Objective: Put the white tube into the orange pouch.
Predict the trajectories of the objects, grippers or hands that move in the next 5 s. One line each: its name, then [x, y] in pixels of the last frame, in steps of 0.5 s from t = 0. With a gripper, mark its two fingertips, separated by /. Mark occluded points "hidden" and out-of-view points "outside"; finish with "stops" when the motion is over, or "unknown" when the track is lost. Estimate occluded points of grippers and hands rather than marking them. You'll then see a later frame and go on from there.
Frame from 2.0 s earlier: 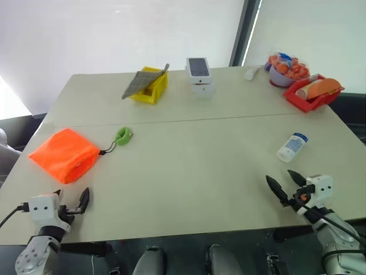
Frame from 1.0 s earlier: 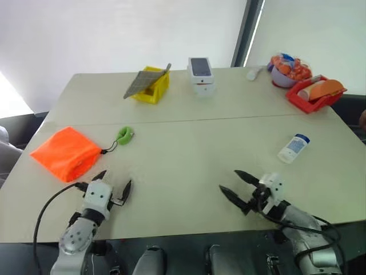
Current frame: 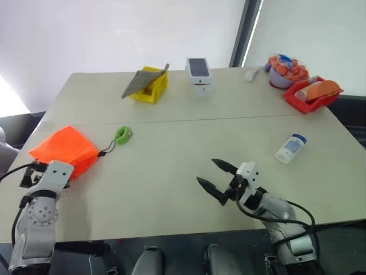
orange drawstring pouch: [65, 154] [70, 155] [105, 158] [152, 158] [148, 161] [149, 161] [150, 160] [151, 160] [153, 158] stops
white tube with blue cap: [292, 148] [293, 148] [294, 149] [293, 149] [291, 148] [259, 159] [209, 179] [182, 191] [177, 186] [175, 171] [165, 161]
green drawstring ring: [124, 136] [124, 135] [132, 136] [149, 145] [164, 153] [167, 154] [167, 154] [167, 154] [167, 154] hidden [165, 152]
left gripper: [46, 171]/[69, 174] [73, 167]/[79, 168] [128, 157]/[133, 159] [162, 163]/[166, 165] [135, 171]/[138, 174] [135, 166]/[139, 170] [140, 158]/[144, 162] [146, 157]/[150, 161] [159, 163]/[161, 168] [169, 167]/[170, 170] [174, 172]/[174, 176]
right gripper: [196, 177]/[211, 159] [215, 163]/[234, 150] [261, 148]/[286, 144] [276, 152]/[299, 154] [275, 151]/[298, 155] [254, 166]/[269, 164] [213, 192]/[223, 180] [192, 206]/[199, 189] [187, 201]/[195, 186] [182, 184]/[191, 171] [172, 174]/[180, 160]

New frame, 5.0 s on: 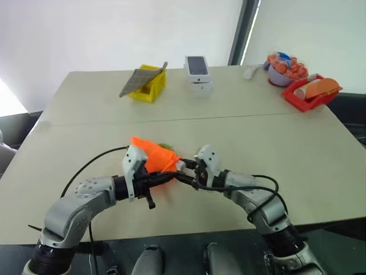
orange drawstring pouch: [156, 159] [154, 161] [153, 163] [143, 168] [141, 171] [141, 170] [146, 168] [147, 168] [146, 167] stops
white tube with blue cap: [165, 161] hidden hidden [146, 174] [144, 176] [144, 174] [148, 171] [148, 171] hidden hidden hidden
green drawstring ring: [165, 152] [165, 152] [165, 152] [165, 152] [165, 156] [167, 156] [202, 148] [205, 143] [203, 137] [201, 131] [201, 129]
left gripper: [174, 172]/[174, 176] [175, 176]/[176, 179] [172, 180]/[173, 184] [135, 179]/[136, 181] [131, 175]/[135, 186] [117, 162]/[130, 169] [116, 148]/[129, 154] [150, 136]/[163, 150] [162, 144]/[176, 161] [175, 151]/[190, 171] [180, 156]/[195, 177]
right gripper: [172, 174]/[180, 160] [170, 175]/[175, 158] [169, 182]/[176, 158] [174, 183]/[185, 162] [172, 159]/[186, 146] [170, 155]/[173, 153] [208, 150]/[210, 147] [211, 144]/[213, 142] [210, 138]/[212, 136] [208, 132]/[210, 130] [208, 129]/[210, 128]

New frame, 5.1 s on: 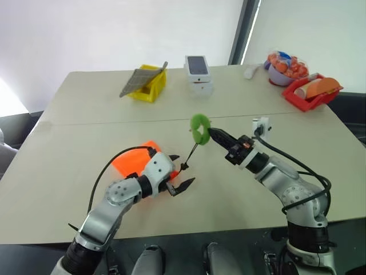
green drawstring ring: [201, 129] [199, 129] [199, 129] [194, 142] [188, 157] [185, 164] [188, 164] [198, 149] [208, 133] [209, 135] [203, 144]
left gripper: [180, 156]/[196, 178] [188, 159]/[204, 180] [189, 160]/[202, 178] [184, 170]/[191, 179] [176, 177]/[180, 184] [172, 182]/[175, 188] [172, 183]/[174, 189] [171, 180]/[173, 186] [170, 177]/[173, 183] [162, 168]/[170, 179] [152, 154]/[166, 171]
right gripper: [208, 129]/[210, 128] [206, 129]/[209, 128] [206, 130]/[208, 128] [204, 138]/[208, 136] [201, 148]/[208, 145] [189, 159]/[198, 154] [187, 161]/[189, 159] [198, 145]/[200, 143] [209, 129]/[212, 127] [214, 131]/[222, 127] [213, 141]/[229, 135]

